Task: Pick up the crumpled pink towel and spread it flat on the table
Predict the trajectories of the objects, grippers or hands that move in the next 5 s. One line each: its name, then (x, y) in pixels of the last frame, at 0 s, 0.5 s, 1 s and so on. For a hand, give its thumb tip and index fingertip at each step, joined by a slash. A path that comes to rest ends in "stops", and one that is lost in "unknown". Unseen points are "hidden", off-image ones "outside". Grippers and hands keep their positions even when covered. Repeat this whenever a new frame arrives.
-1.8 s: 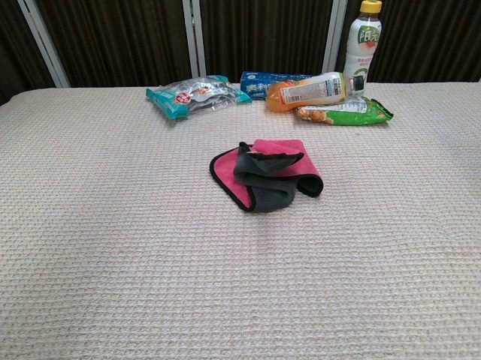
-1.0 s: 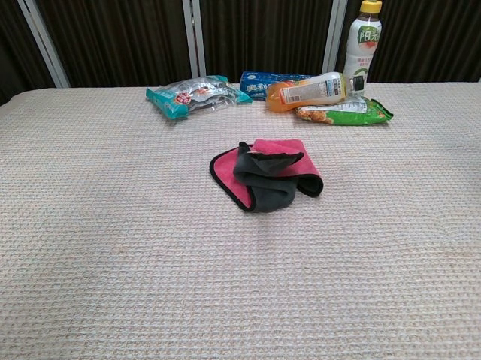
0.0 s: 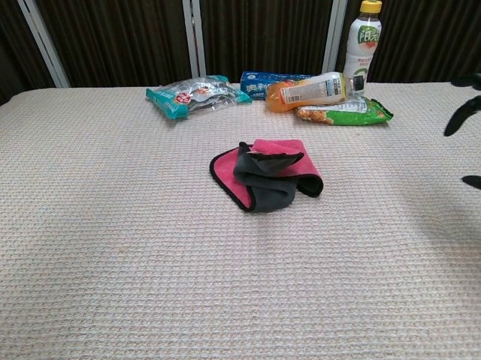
pink and grey towel: (266, 175) (266, 175) (266, 175) (266, 175) (266, 175) (266, 168) (269, 128) (260, 88) (267, 47) (266, 41) (259, 43)
left robot hand: outside outside outside outside outside outside outside outside outside (41, 107)/(40, 34) (87, 82)/(87, 20)
right robot hand: (462, 179)/(446, 134) (346, 174)/(340, 138) (308, 170)/(307, 142) (292, 167)/(292, 150) (275, 165)/(276, 157) (277, 147)/(277, 135) outside outside outside outside outside

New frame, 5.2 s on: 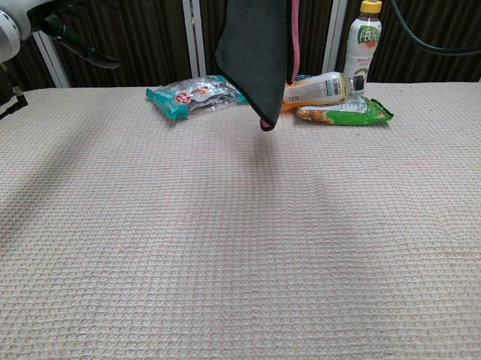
pink and grey towel: (259, 41) (253, 48) (258, 42) (245, 51) (255, 47) (253, 47) (259, 46) (264, 48) (276, 51) (290, 65) (298, 80)
left robot hand: (119, 65)/(118, 10) (163, 56)/(164, 19) (191, 52)/(195, 23) (214, 55)/(213, 28) (222, 62)/(219, 37) (219, 66)/(216, 45) (216, 52)/(213, 41) (201, 17)/(198, 12) outside (206, 5)/(201, 0) (228, 20)/(221, 7)

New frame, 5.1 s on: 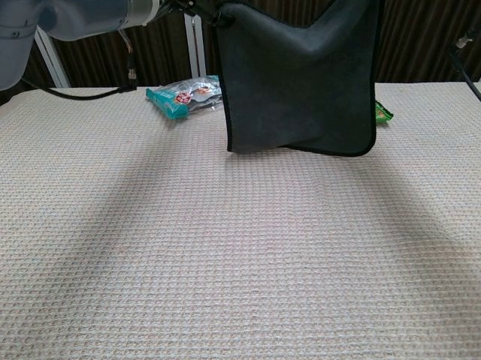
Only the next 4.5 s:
pink and grey towel: (299, 83) (305, 108) (312, 141) (316, 160) (316, 181) (309, 198) (301, 222) (304, 233) stops
left robot hand: (232, 22)/(224, 7) (231, 70)/(221, 55) (226, 117)/(217, 99) (224, 145)/(216, 126) (220, 178)/(213, 159) (213, 218)/(206, 200) (208, 269)/(217, 239) (184, 260)/(217, 198) (92, 187)/(120, 105) outside
right robot hand: outside (401, 48)/(396, 34) (411, 110)/(411, 96) (422, 143)/(424, 127) (419, 172)/(423, 156) (418, 208)/(420, 192) (416, 238)/(398, 211) (429, 243)/(399, 156) outside outside

